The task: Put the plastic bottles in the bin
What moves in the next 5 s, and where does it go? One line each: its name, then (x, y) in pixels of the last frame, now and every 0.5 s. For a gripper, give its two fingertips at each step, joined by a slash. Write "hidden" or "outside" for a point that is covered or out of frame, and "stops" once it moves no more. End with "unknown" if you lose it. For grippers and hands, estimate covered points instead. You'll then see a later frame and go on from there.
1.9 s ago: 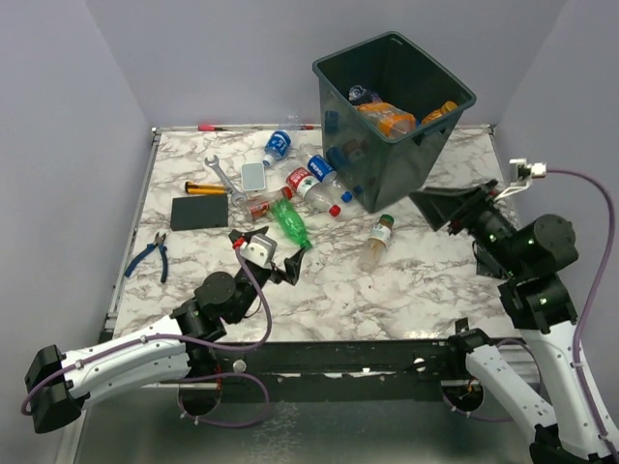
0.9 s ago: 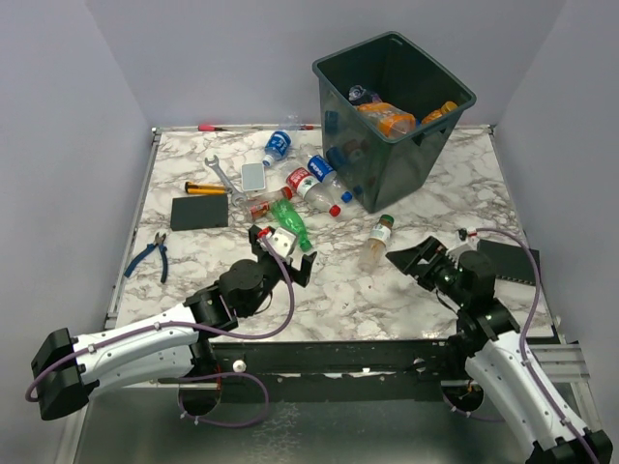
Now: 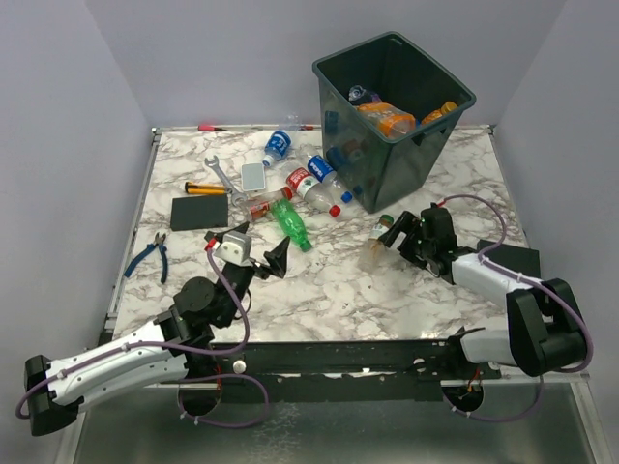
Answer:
clear coffee bottle with green cap: (375, 244) (372, 241) (368, 243) (375, 254) (368, 262) (342, 264) (336, 261) (336, 259) (329, 259) stops
robot's left gripper: (251, 222)/(289, 236) (255, 224)/(293, 238) (262, 227)/(298, 242) (268, 229)/(304, 247) (299, 241)/(326, 269) (324, 254)/(343, 288) (335, 267)/(349, 299) (341, 276)/(349, 294) (328, 267)/(337, 286) stops
robot's right gripper: (381, 238)/(403, 253) (369, 233)/(389, 246) (365, 234)/(375, 242) (375, 254)/(385, 257) (360, 267)/(366, 264) (334, 263)/(337, 256) (336, 257)/(338, 247) (332, 259)/(337, 241) (333, 233)/(352, 214) (319, 234)/(337, 223) (324, 241)/(338, 232)

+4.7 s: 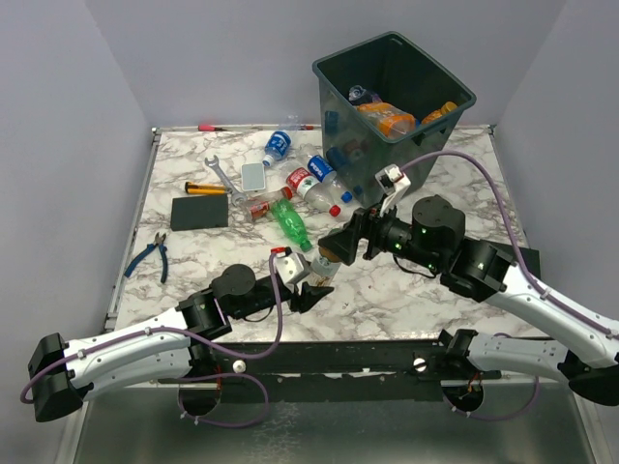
clear coffee bottle with green cap: (327, 260) (329, 259) (360, 194) (392, 129) (379, 70) (364, 65) (346, 76) hidden hidden hidden hidden
robot's left gripper: (324, 268)/(333, 286) (322, 268)/(332, 286) (310, 249)/(333, 281) (258, 223)/(294, 241) (253, 223)/(291, 238) (257, 226)/(295, 240) (259, 226)/(297, 241) (262, 227)/(299, 243) (263, 227)/(300, 243) (247, 227)/(286, 236) (245, 225)/(279, 219)
robot's right gripper: (320, 240)/(341, 226) (326, 241)/(336, 235) (330, 240)/(340, 235) (398, 124)/(415, 121) (378, 39)/(397, 40) (356, 41)/(373, 39) (332, 65)/(346, 62) (325, 76)/(346, 73) (318, 59)/(346, 56) (339, 144)/(359, 126) (354, 260)/(373, 251)

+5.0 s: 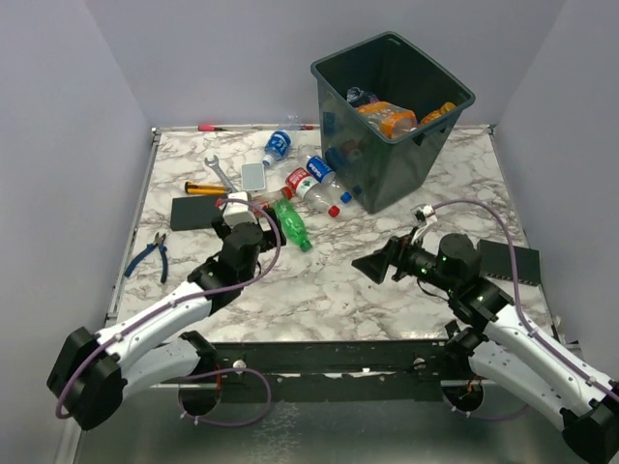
green plastic bottle: (290, 223) (290, 223) (288, 220) (292, 221) (294, 221) (288, 221) (288, 222) (308, 221) (346, 233) (339, 244) (329, 248)
robot's left gripper: (246, 226)/(280, 220) (275, 221)/(304, 212) (273, 226)/(298, 214) (286, 226)/(296, 221) (296, 220)/(301, 214) (289, 219)/(293, 212) (290, 221)/(294, 214) (260, 213)/(282, 204) (277, 201)/(301, 237) (316, 216)/(319, 257) (327, 224)/(324, 262)
robot's right gripper: (354, 260)/(373, 252) (352, 280)/(367, 278) (356, 281)/(372, 277) (358, 283)/(374, 278) (331, 276)/(349, 265) (304, 253)/(318, 244) (299, 248)/(306, 244) (323, 250)/(329, 246) (364, 266)/(372, 261) (357, 266)/(365, 259) (351, 267)/(357, 259)

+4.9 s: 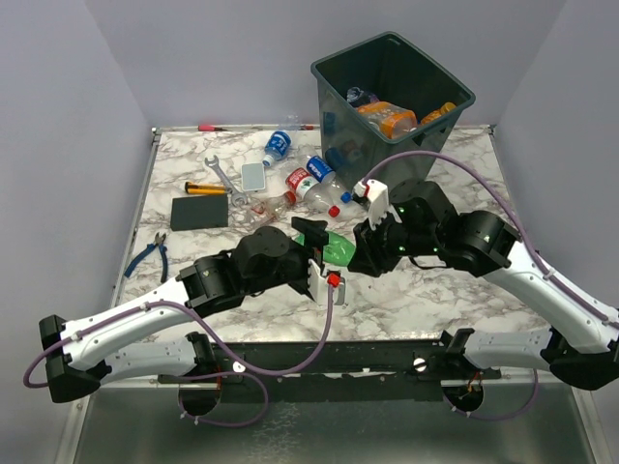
green plastic bottle: (329, 247) (331, 252) (326, 252) (316, 251) (313, 249) (319, 249) (340, 229) (407, 130) (411, 105) (408, 95) (403, 93)
robot's left gripper: (327, 225)/(325, 264) (327, 231)/(325, 253) (322, 224)/(326, 249) (325, 257)/(338, 274) (329, 260)/(340, 275) (331, 261)/(342, 276) (318, 248)/(340, 272) (247, 225)/(285, 237) (236, 228)/(274, 237) (242, 230)/(280, 240) (247, 231)/(285, 242)
robot's right gripper: (350, 266)/(357, 258) (352, 270)/(357, 262) (348, 266)/(369, 237) (369, 238)/(387, 216) (315, 224)/(335, 208) (302, 223)/(312, 215) (314, 218)/(321, 213) (437, 75)/(449, 78) (453, 40)/(463, 45) (416, 62)/(426, 65) (417, 38)/(427, 41)

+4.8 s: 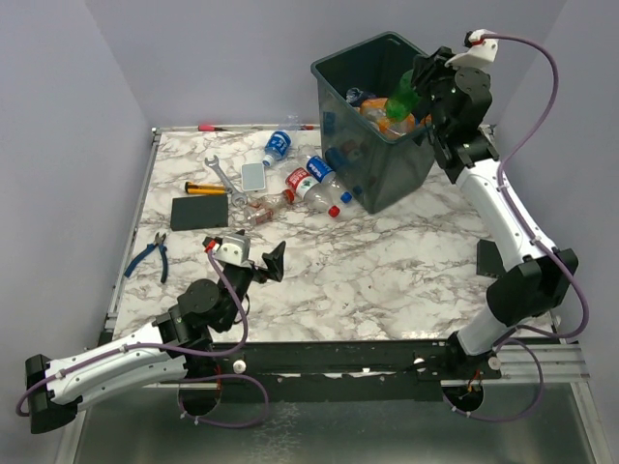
small clear bottle with wide red cap: (269, 207) (268, 206) (268, 206) (267, 204) (266, 203) hidden hidden hidden (270, 209) (284, 206) (307, 247)
robot's left gripper: (247, 230)/(284, 241) (249, 232)/(286, 243) (250, 233)/(287, 244) (248, 233)/(285, 244) (233, 222)/(271, 225) (257, 200)/(287, 212) (252, 190)/(275, 207) (253, 198)/(269, 209) (258, 211)/(270, 216) (283, 213)/(295, 219) (311, 248)/(317, 260)
robot's right gripper: (419, 58)/(429, 60) (397, 43)/(406, 46) (389, 25)/(416, 34) outside (375, 193)/(389, 188) (376, 257)/(386, 251) (379, 268)/(390, 261) (378, 267)/(388, 262) (378, 263)/(389, 257) (373, 255)/(383, 248) (307, 249)/(325, 234)

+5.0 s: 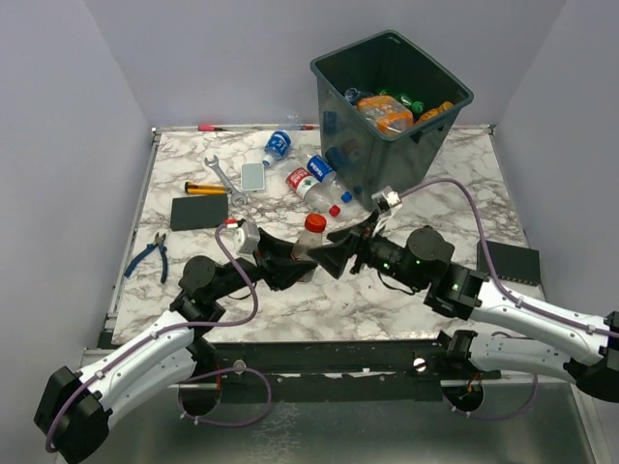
small clear bottle with wide red cap: (308, 247) (309, 257) (308, 255) (305, 253) (302, 248) (333, 204) (371, 147) (439, 84) (438, 92) (431, 101) (425, 106)
robot's left gripper: (311, 247)/(316, 260) (314, 256)/(319, 270) (313, 252)/(320, 273) (321, 260)/(325, 273) (319, 256)/(324, 272) (317, 252)/(325, 276) (288, 227)/(309, 253) (263, 218)/(292, 234) stops
robot's right gripper: (308, 250)/(325, 235) (299, 225)/(316, 214) (303, 230)/(311, 225) (292, 231)/(301, 224) (297, 237)/(309, 224) (290, 231)/(297, 224) (370, 114)/(386, 109) (462, 37)/(479, 43) (451, 62)/(465, 68) (442, 63)/(464, 72) (430, 50)/(454, 59)

